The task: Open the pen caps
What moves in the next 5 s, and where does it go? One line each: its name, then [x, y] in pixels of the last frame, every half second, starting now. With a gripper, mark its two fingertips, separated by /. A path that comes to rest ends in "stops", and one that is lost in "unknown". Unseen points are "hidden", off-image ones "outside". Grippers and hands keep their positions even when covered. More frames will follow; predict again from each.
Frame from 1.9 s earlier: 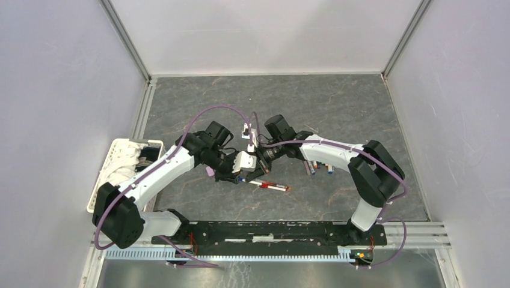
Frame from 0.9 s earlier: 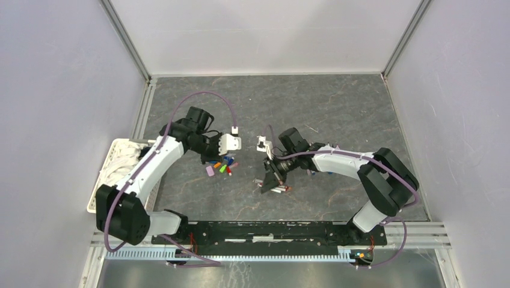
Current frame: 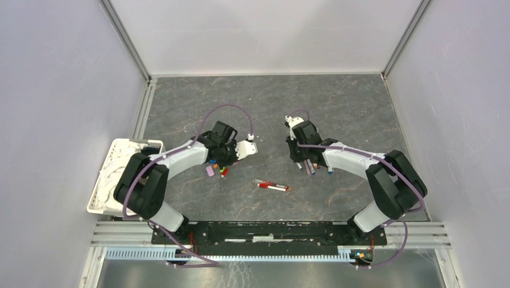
white marker with red tip: [273, 187] [273, 187] [273, 187] [273, 188] [274, 189] [264, 182] [252, 178] [246, 181] [248, 184] [250, 181] [261, 186]
red marker cap: [263, 185] [263, 185] [263, 185] [263, 186] [264, 186] [255, 177] [243, 173] [236, 176] [237, 180] [240, 177] [252, 181]
robot's left gripper: [231, 162]/[231, 163] [229, 159]/[231, 166] [224, 134]/[230, 149] [220, 135]/[227, 151] [221, 138]/[227, 154] [227, 153]/[231, 169] [236, 168]/[235, 183] [236, 178]/[234, 186] [237, 182]/[236, 185] [238, 177]/[237, 180] [219, 159]/[219, 159]
robot's right gripper: [292, 156]/[293, 155] [297, 157]/[299, 156] [286, 154]/[293, 150] [273, 191]/[275, 187] [271, 191]/[272, 188] [266, 184]/[266, 184] [247, 180]/[247, 180] [244, 179]/[244, 179] [242, 183]/[243, 179] [242, 185]/[242, 185] [261, 194]/[261, 194]

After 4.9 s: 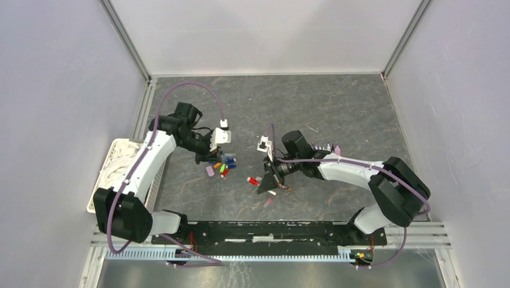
white marker with red tip: [262, 186] [254, 185] [249, 184] [248, 181] [267, 195] [287, 174] [293, 164] [296, 161] hidden hidden hidden
red marker cap: [253, 181] [245, 180] hidden hidden hidden [223, 175] stops
robot's left gripper: [222, 162]/[222, 162] [237, 175]/[233, 189] [242, 176]/[240, 185] [240, 178]/[239, 182] [219, 160]/[219, 163] [232, 171]/[232, 173] [233, 165]/[234, 170] [233, 157]/[235, 166] [218, 122]/[226, 143] [195, 106]/[212, 125] [210, 124]/[222, 144]
robot's right gripper: [257, 191]/[257, 191] [255, 189]/[255, 189] [240, 188]/[240, 188] [242, 186]/[242, 186] [264, 199]/[264, 199] [279, 173]/[279, 173] [290, 159]/[290, 159] [292, 158]/[295, 156] [291, 156]/[299, 152] [274, 184]/[280, 175] [277, 184]/[279, 181]

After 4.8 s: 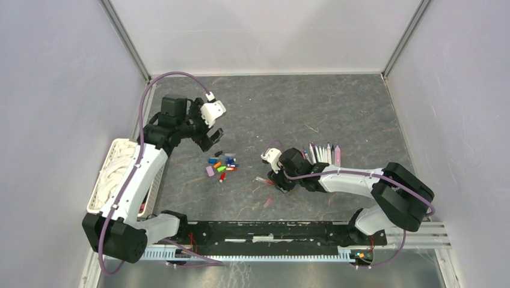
thin orange-red pen: [273, 184] [275, 181] [254, 176] [252, 184] [253, 184] [254, 182] [263, 183] [280, 182] [281, 163] [285, 164] [287, 164]
clear pen cap: [261, 179] [263, 174] [239, 170] [238, 180] hidden hidden hidden hidden hidden hidden [232, 183]
robot's left gripper: [206, 119]/[219, 139] [218, 138]/[226, 157] [236, 164]/[236, 185] [241, 176]/[240, 185] [240, 183]/[240, 183] [241, 181]/[241, 182] [228, 165]/[228, 166] [229, 165]/[229, 165] [235, 177]/[235, 180] [237, 174]/[237, 179] [239, 146]/[242, 160]
robot's right gripper: [276, 187]/[281, 179] [277, 182]/[277, 182] [256, 177]/[256, 177] [254, 184]/[254, 184] [252, 185]/[253, 183] [247, 192]/[247, 191] [262, 194]/[262, 194] [268, 193]/[268, 193] [277, 163]/[277, 163] [286, 161]/[287, 160] [285, 161]/[290, 159]

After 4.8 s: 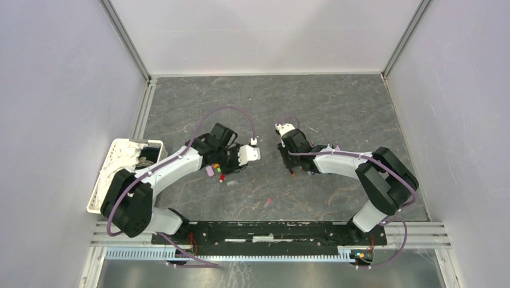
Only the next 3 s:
robot's left gripper: [238, 163]/[239, 171] [225, 125]/[235, 146] [195, 128]/[213, 139] [193, 137]/[211, 143] [190, 133]/[209, 138] [186, 135]/[206, 139] [186, 135]/[206, 138]
robot's right gripper: [285, 160]/[288, 159] [282, 159]/[296, 154] [312, 139]/[336, 137] [350, 153]/[374, 159] [363, 138]/[385, 148] [350, 138]/[373, 141] [350, 138]/[373, 141]

